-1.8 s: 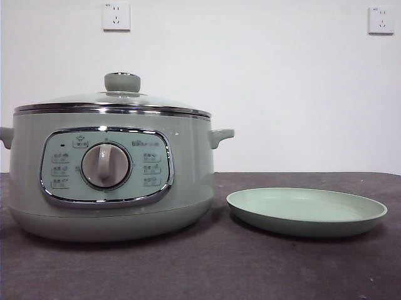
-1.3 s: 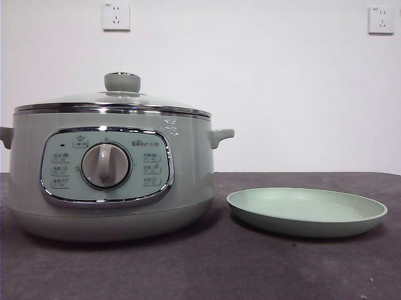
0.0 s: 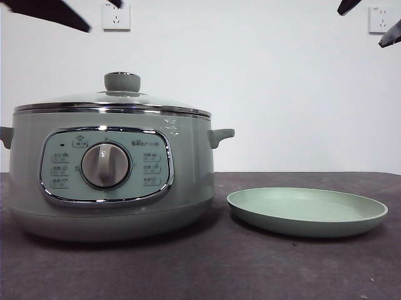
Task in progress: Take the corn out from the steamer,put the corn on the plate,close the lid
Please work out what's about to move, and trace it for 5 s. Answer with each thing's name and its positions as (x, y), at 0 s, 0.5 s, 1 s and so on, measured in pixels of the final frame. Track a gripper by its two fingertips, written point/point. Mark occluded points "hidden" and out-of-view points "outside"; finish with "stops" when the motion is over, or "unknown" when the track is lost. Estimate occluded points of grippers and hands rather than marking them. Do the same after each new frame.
glass lid with knob: (113, 99) (113, 99) (113, 99) (75, 47) (47, 9) hidden hidden (50, 1) (54, 1) (54, 4) (58, 6)
yellow corn cob: hidden hidden hidden hidden hidden hidden hidden hidden (180, 64) (246, 56) (301, 89)
left gripper: (90, 30)/(120, 6) (114, 78)/(149, 69) (111, 89)/(142, 85) outside outside outside outside outside outside outside outside
right gripper: (340, 14)/(380, 46) (341, 14)/(382, 46) (341, 15)/(382, 46) (253, 15)/(293, 51) (162, 42)/(202, 73) (121, 109)/(160, 126) (111, 162)/(151, 174) (116, 181)/(144, 186) (151, 113)/(172, 107) (235, 62)/(256, 48) (289, 96)/(312, 82)

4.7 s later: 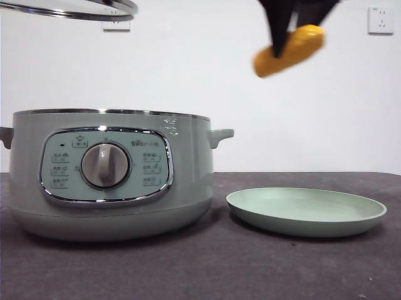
glass lid with knob: (53, 5) (61, 7) (64, 7) (64, 7) (64, 7) (72, 19) (94, 60) (112, 96) (113, 99) stops
yellow corn cob: (289, 51) (309, 112) (314, 169) (307, 197) (305, 202) stops
left gripper: outside outside outside outside outside outside (83, 41)/(118, 39) (109, 85)/(141, 83) (108, 87)/(139, 83) (75, 30)/(102, 22) (42, 39)/(52, 33)
right gripper: (277, 58)/(300, 43) (296, 121)/(319, 106) (301, 178)/(324, 166) (295, 204)/(318, 194) (287, 204)/(322, 199) (284, 161)/(330, 163) (293, 71)/(339, 79) (327, 39)/(374, 46) (329, 38)/(375, 45) (341, 26)/(373, 32) (367, 34)/(377, 38)

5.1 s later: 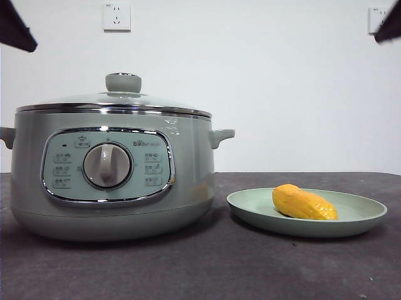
right gripper: (376, 39)/(379, 42) (387, 58)/(391, 63) (389, 62)/(393, 67) (389, 63)/(393, 69) (389, 63)/(393, 69) (389, 63)/(393, 69) (389, 63)/(394, 69) (390, 64)/(395, 70) outside outside outside

